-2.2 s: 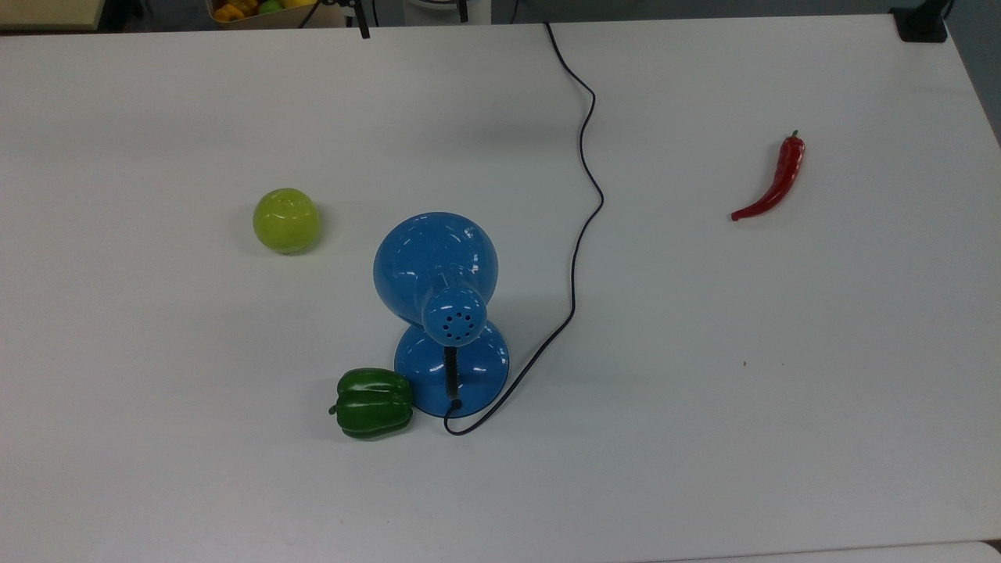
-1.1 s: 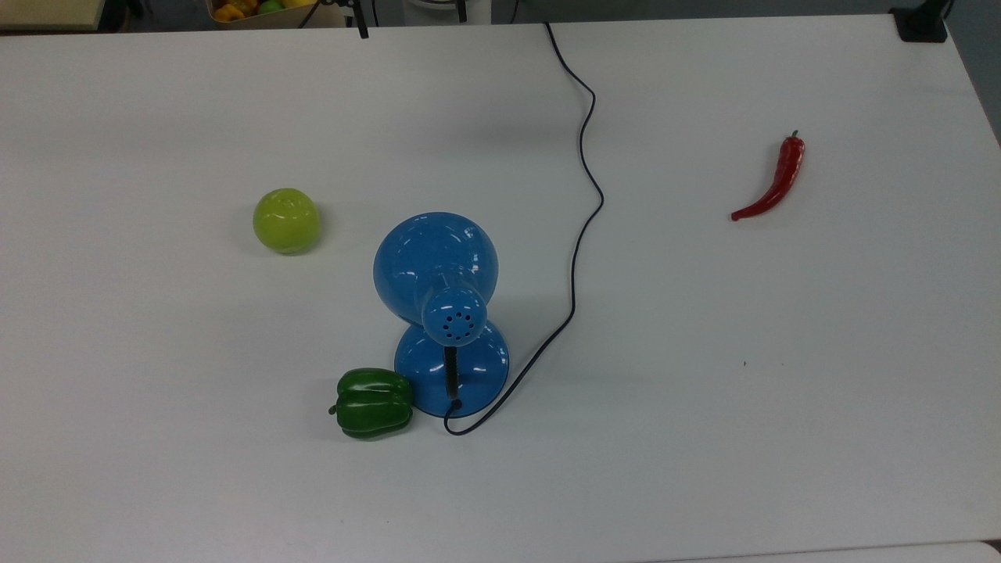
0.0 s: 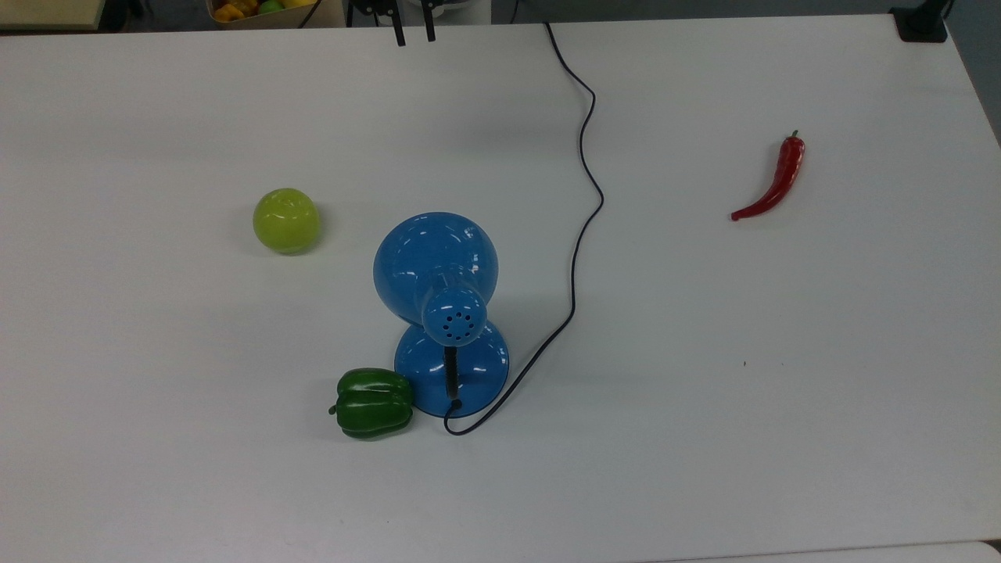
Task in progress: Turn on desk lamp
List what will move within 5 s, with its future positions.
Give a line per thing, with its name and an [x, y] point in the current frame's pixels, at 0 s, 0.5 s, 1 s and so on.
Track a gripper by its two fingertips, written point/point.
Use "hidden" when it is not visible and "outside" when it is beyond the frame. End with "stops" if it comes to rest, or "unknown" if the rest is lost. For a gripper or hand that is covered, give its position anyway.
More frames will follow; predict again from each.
black robot gripper: [402, 44]/[432, 39] [415, 47]/[424, 47] [423, 54]/[430, 54] [425, 85]/[433, 85] [423, 136]/[430, 135] [419, 188]/[426, 187] [422, 231]/[428, 231] [429, 269]/[435, 269] [430, 290]/[436, 290] [432, 310]/[438, 310] [434, 327]/[440, 327]

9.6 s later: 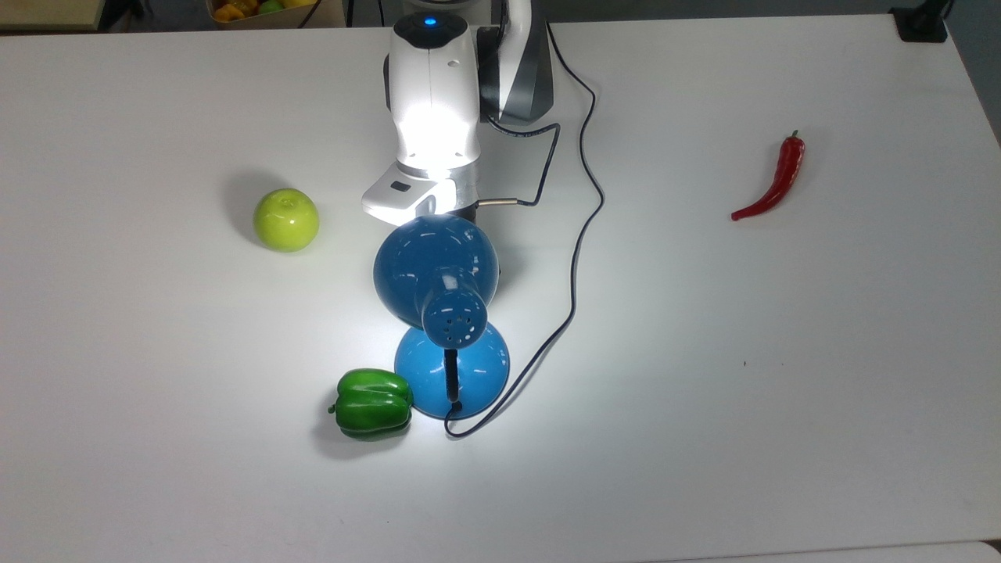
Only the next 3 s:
black robot gripper: [446, 335]/[452, 335] [446, 336]/[452, 336] [447, 316]/[453, 316] [447, 231]/[462, 229] [419, 113]/[487, 103] [402, 22]/[489, 5] [388, 33]/[483, 22]

